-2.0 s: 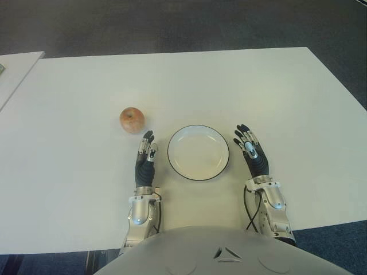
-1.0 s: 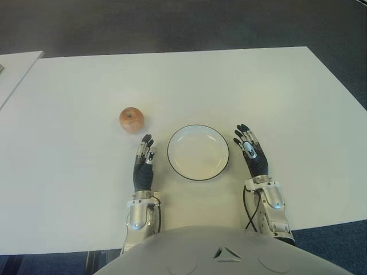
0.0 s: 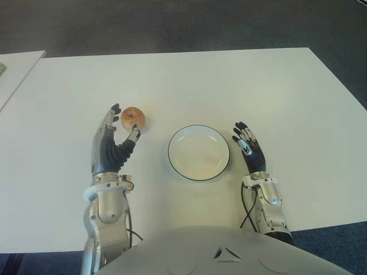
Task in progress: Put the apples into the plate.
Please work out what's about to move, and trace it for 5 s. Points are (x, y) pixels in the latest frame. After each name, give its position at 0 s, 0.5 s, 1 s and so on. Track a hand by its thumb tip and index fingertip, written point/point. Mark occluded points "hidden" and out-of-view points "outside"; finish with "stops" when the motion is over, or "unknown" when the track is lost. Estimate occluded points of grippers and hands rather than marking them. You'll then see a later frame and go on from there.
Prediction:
left robot hand: (136, 124)/(118, 104) (137, 127)/(120, 103) (138, 129)/(122, 102) (139, 131)/(126, 104) (145, 129)/(133, 103) (149, 127)/(138, 102) (150, 125)/(140, 100) (152, 123)/(142, 99) (151, 124)/(143, 98) (147, 124)/(140, 97) (142, 127)/(138, 99)
right robot hand: (240, 140)/(239, 122) (239, 139)/(239, 120) (238, 137)/(239, 118) (240, 136)/(239, 117) (241, 135)/(240, 116) (242, 134)/(241, 116) stops

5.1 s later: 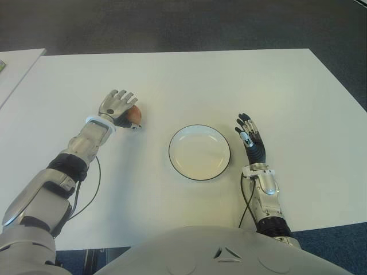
red apple: (130, 116) (127, 116) (124, 115) (130, 114) (134, 114) (135, 113) (143, 107) (155, 98) (169, 105) (187, 138) (196, 149)
left robot hand: (141, 127)/(137, 99) (138, 127)/(135, 100) (136, 125)/(130, 101) (143, 123)/(134, 100) (148, 122)/(137, 100) (149, 122)/(138, 100) (157, 118)/(146, 93) (168, 111)/(158, 82) (182, 120)/(173, 89) (198, 153)/(193, 122) (205, 166)/(203, 133)

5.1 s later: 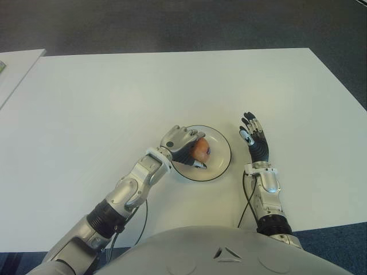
red apple: (197, 150) (199, 152) (200, 154) (201, 153) (201, 153) (203, 152) (202, 150) (205, 156) (209, 162) (207, 158) (205, 157)
left robot hand: (206, 167)/(205, 135) (208, 169)/(206, 136) (209, 171)/(208, 138) (210, 170)/(208, 137) (212, 169)/(209, 135) (212, 161)/(208, 126) (210, 149)/(202, 116) (206, 143)/(195, 110) (193, 136)/(177, 109) (169, 136)/(155, 120) (162, 141)/(153, 128)
right robot hand: (240, 131)/(247, 113) (242, 130)/(247, 113) (243, 130)/(247, 113) (241, 130)/(245, 113) (240, 131)/(244, 112) (239, 131)/(244, 112) (240, 131)/(244, 112) (239, 130)/(244, 112) (239, 131)/(243, 113) (237, 136)/(242, 117) (238, 143)/(243, 123)

